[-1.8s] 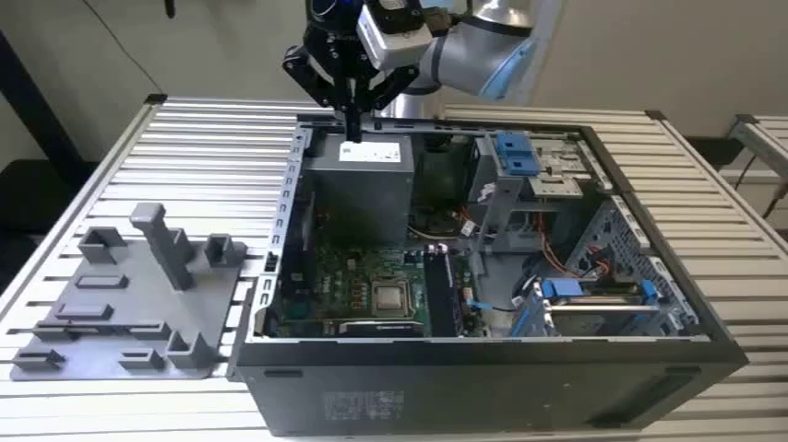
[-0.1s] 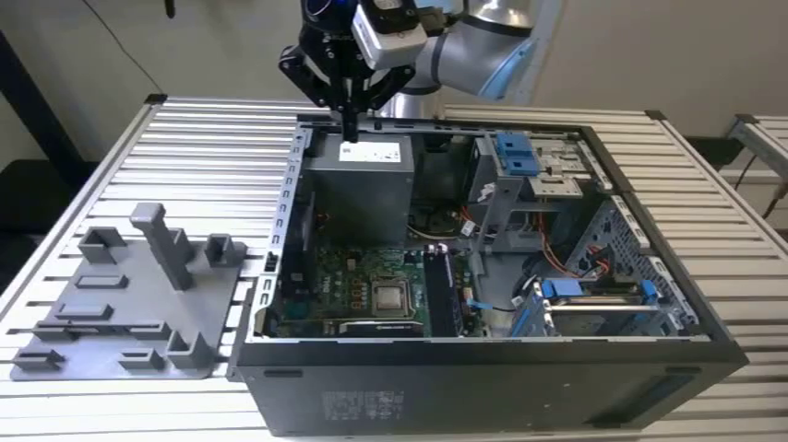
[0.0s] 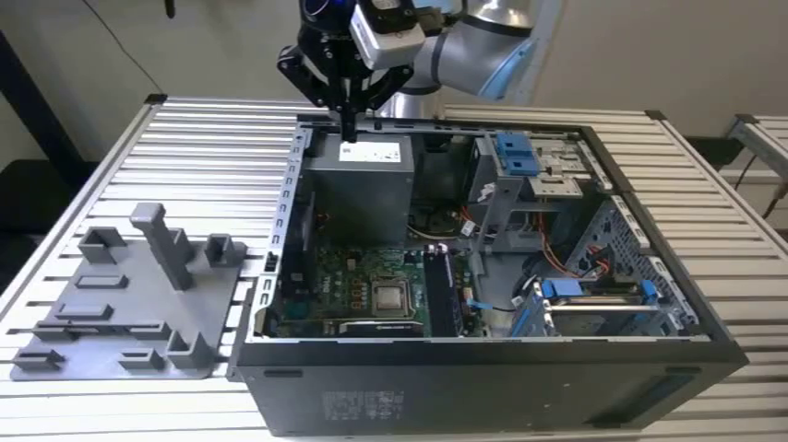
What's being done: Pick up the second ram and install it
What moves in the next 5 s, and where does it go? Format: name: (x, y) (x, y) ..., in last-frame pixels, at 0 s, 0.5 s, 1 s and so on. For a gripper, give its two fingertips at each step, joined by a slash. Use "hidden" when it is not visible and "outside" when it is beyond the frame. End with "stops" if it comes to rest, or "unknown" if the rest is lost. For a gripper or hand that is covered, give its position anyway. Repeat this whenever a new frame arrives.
gripper: (349, 137)/(348, 136) (347, 137)/(346, 136) (347, 137)/(346, 137) (346, 137)/(346, 137) (340, 137)/(339, 137) (327, 137)/(326, 137) (316, 137)/(316, 137) (306, 137)/(306, 137) (296, 137)/(295, 137) (285, 137)/(284, 137) (274, 137)/(273, 137)

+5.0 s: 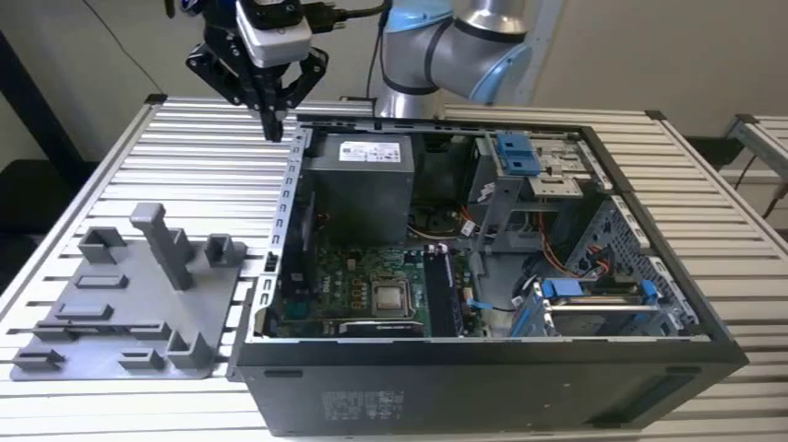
gripper: (274, 137)/(273, 137) (263, 137)/(263, 137) (252, 137)/(251, 137) (241, 137)/(240, 137) (230, 137)/(229, 137) (218, 137)/(217, 137) (206, 137)/(205, 137) (193, 137)/(193, 137) (180, 137)/(180, 137) (167, 137)/(167, 137) (154, 137)/(154, 137)

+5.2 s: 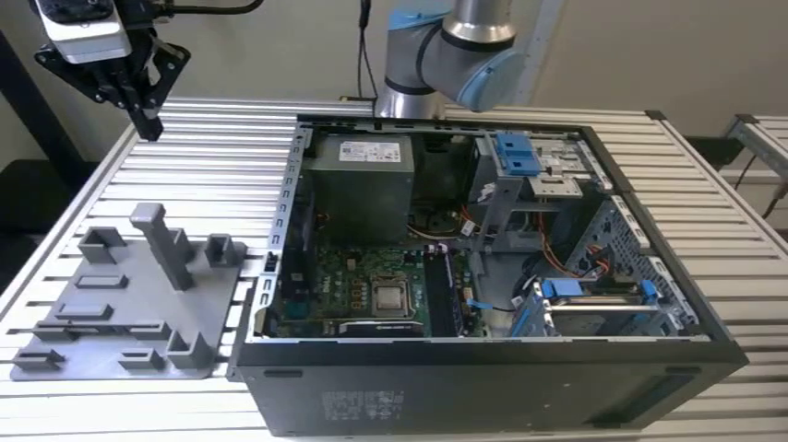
gripper: (150, 137)/(149, 137) (138, 138)/(137, 138) (126, 138)/(125, 138) (114, 138)/(114, 138) (101, 138)/(101, 138) (91, 138)/(90, 138) (82, 138)/(81, 138) (68, 138)/(68, 138) (66, 140)/(65, 140) (64, 145)/(64, 145) (62, 153)/(61, 153)

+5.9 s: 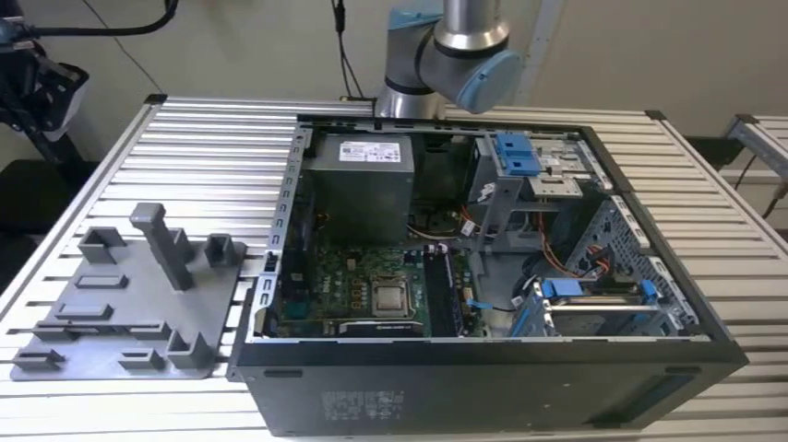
gripper: (56, 162)/(56, 162) (54, 165)/(54, 165) (53, 168)/(52, 168) (51, 171)/(50, 171) (49, 175)/(48, 175) (47, 179)/(46, 179) (41, 190)/(40, 190) (36, 201)/(36, 201) (33, 209)/(32, 209) (28, 219)/(28, 219) (26, 227)/(25, 227)

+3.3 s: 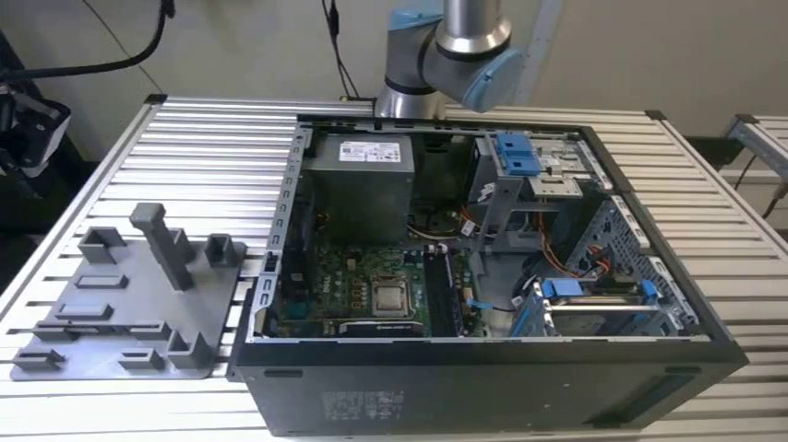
gripper: (38, 197)/(37, 197) (34, 206)/(34, 206) (30, 215)/(29, 215) (26, 224)/(26, 224) (26, 230)/(25, 230) stops

